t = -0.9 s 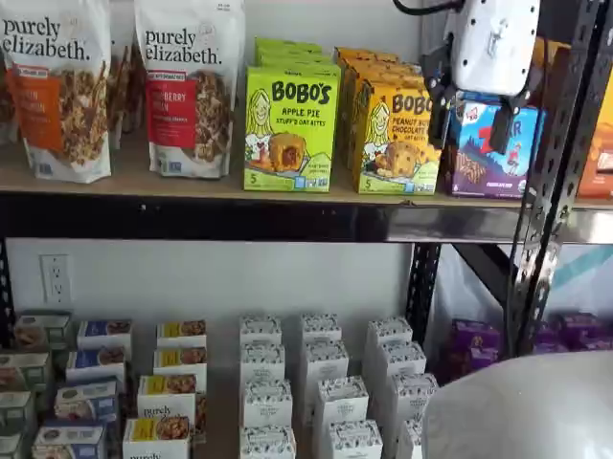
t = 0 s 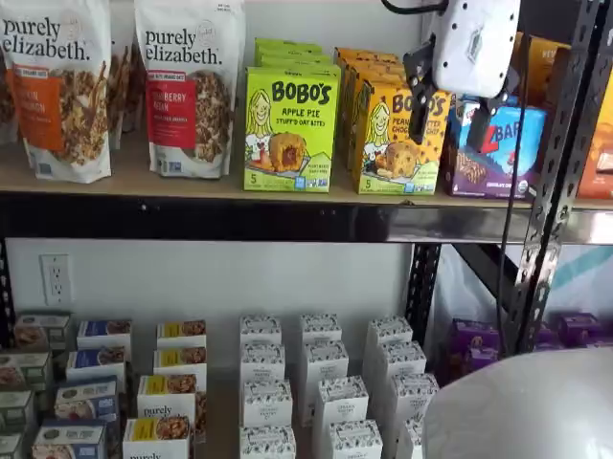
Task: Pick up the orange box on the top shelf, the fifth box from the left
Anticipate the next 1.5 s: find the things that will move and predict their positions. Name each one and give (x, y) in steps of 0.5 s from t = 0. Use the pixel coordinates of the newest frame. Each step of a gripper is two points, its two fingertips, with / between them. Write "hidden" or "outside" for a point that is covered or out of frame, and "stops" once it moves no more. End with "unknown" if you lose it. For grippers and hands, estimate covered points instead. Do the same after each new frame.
robot gripper: (416, 142)/(474, 149) (409, 129)/(466, 134) (399, 122)/(453, 127) (397, 121)/(449, 126)

